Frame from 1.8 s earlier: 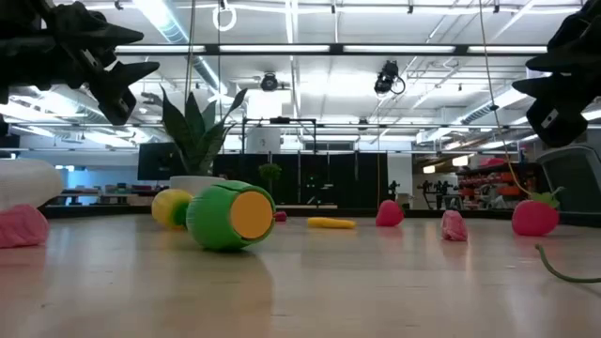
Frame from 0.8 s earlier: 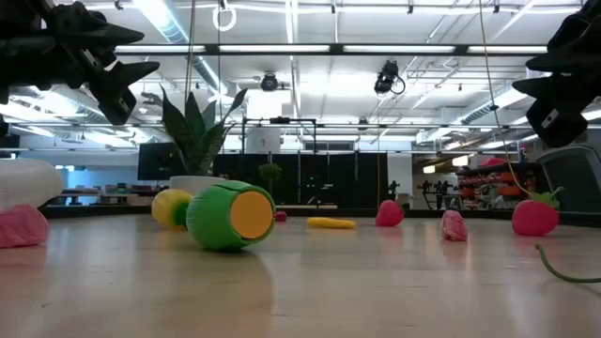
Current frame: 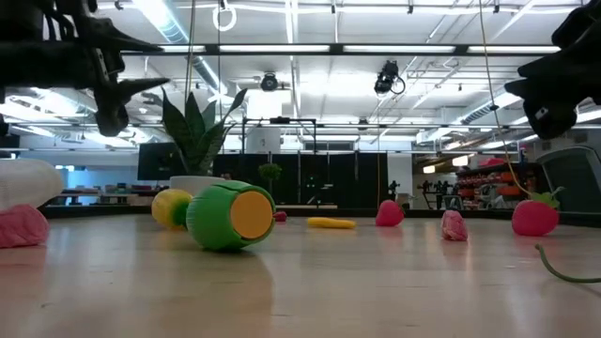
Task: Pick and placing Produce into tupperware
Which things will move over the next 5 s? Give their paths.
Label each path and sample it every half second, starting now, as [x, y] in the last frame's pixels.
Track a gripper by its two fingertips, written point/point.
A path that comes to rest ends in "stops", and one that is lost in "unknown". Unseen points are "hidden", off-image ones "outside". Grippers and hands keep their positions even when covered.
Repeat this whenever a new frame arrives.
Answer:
robot's left gripper: [170, 82]/[166, 54] [185, 48]/[181, 21] outside outside outside [257, 60]/[229, 28] [250, 73]/[210, 51] [227, 144]/[185, 129] [195, 166]/[160, 155] [236, 143]/[191, 133] [236, 190]/[175, 191]
robot's right gripper: [520, 73]/[507, 88] [489, 51]/[485, 71] [485, 49]/[482, 69] [490, 11]/[483, 33] outside/[474, 17] outside/[440, 7] outside/[412, 33] [406, 11]/[424, 50] [338, 66]/[365, 108] [394, 90]/[418, 117] [406, 80]/[430, 106]

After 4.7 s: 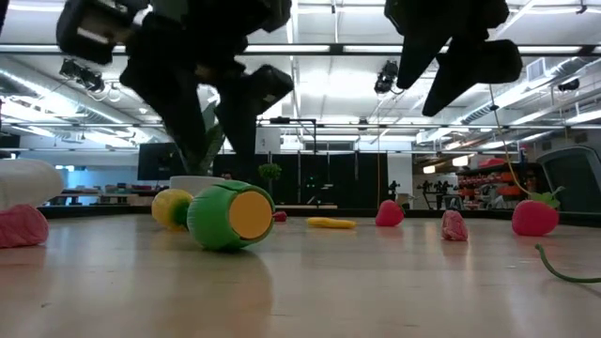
green toy corn cob: [230, 216] [225, 217] [214, 217] [207, 218] [207, 217] [207, 217] [210, 217] [214, 217] [217, 217] [214, 217] [209, 216]
robot's left gripper: [243, 163]/[196, 156] [248, 197]/[185, 203] [243, 206]/[193, 219] [230, 157]/[198, 145] [249, 64]/[173, 47] [255, 160]/[167, 165] [259, 180]/[165, 186] [259, 205]/[159, 211] [264, 230]/[171, 238] [257, 231]/[170, 238] [242, 231]/[178, 236]
robot's right gripper: [403, 87]/[427, 113] [409, 78]/[431, 104] [418, 83]/[437, 106] [422, 84]/[435, 106] [486, 118]/[483, 122] [483, 119]/[484, 122] [480, 119]/[484, 122] [479, 119]/[484, 122] [478, 118]/[482, 122] [478, 119]/[482, 122] [473, 118]/[478, 121]

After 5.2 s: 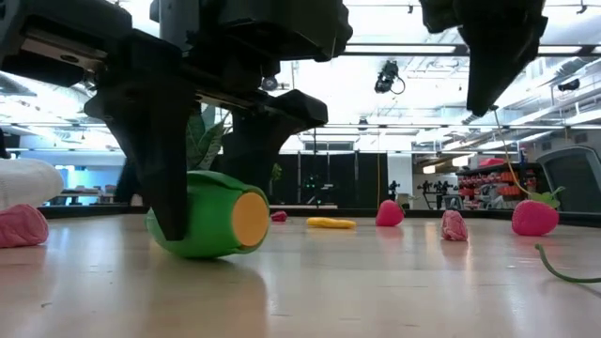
green toy corn cob: [208, 215] [308, 147] hidden hidden hidden hidden hidden hidden hidden hidden hidden
robot's left gripper: [244, 231]/[178, 236] [349, 155]/[319, 152] outside outside outside outside outside outside outside outside outside
robot's right gripper: [472, 108]/[477, 113] [457, 15]/[469, 34] outside/[480, 8] outside/[486, 15] [480, 6]/[490, 19] [482, 9]/[492, 22] [483, 9]/[492, 22] [484, 10]/[493, 23] [488, 10]/[495, 24] outside/[547, 16] outside

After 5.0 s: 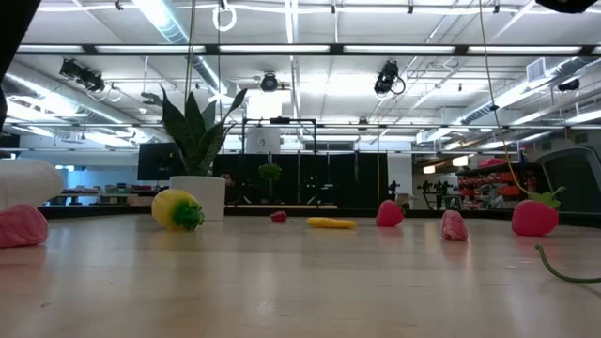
red toy radish with leaves: [536, 215] [536, 215] [536, 215] [536, 215] [535, 215] [520, 213] [574, 87] hidden hidden hidden hidden
robot's right gripper: outside outside [594, 133]/[541, 140] [581, 194]/[535, 192] [556, 207]/[530, 203] [531, 205]/[530, 205] [591, 84]/[591, 84] outside outside outside outside

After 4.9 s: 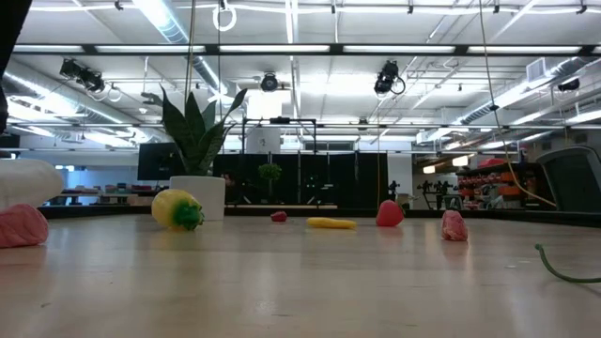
red toy strawberry: [390, 214] [390, 214] [390, 214] [390, 214] [390, 214] [390, 214] [390, 214] [388, 213] [404, 194] [497, 104] hidden
robot's left gripper: outside [334, 6]/outside [342, 40]/[345, 31] [341, 19]/[345, 7] stops
robot's right gripper: outside outside [473, 45]/[476, 54] [442, 149]/[450, 154] [422, 192]/[430, 194] [408, 197]/[415, 198] [403, 206]/[410, 205] [402, 205]/[406, 205] [406, 206]/[406, 206] [440, 123]/[440, 123] outside

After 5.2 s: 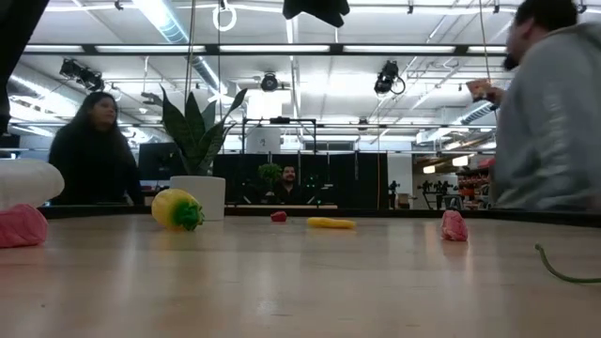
mottled pink toy food piece: [454, 226] [454, 226] [454, 226] [454, 226] [454, 226] [454, 226] [454, 226] [454, 226] [451, 226] [442, 226] [439, 226]
robot's left gripper: [342, 24]/[348, 13] [349, 20]/[355, 8] [349, 19]/[355, 7] [348, 20]/[354, 7] [294, 54]/[303, 45] [291, 79]/[284, 77] [252, 152]/[241, 151] [265, 152]/[255, 151] [267, 152]/[258, 151] stops
robot's right gripper: outside outside outside outside [488, 21]/[487, 47] [425, 86]/[437, 100] [449, 101]/[449, 116] [477, 195]/[468, 197] [470, 212]/[456, 213] [454, 228]/[441, 227] [444, 226]/[432, 227]

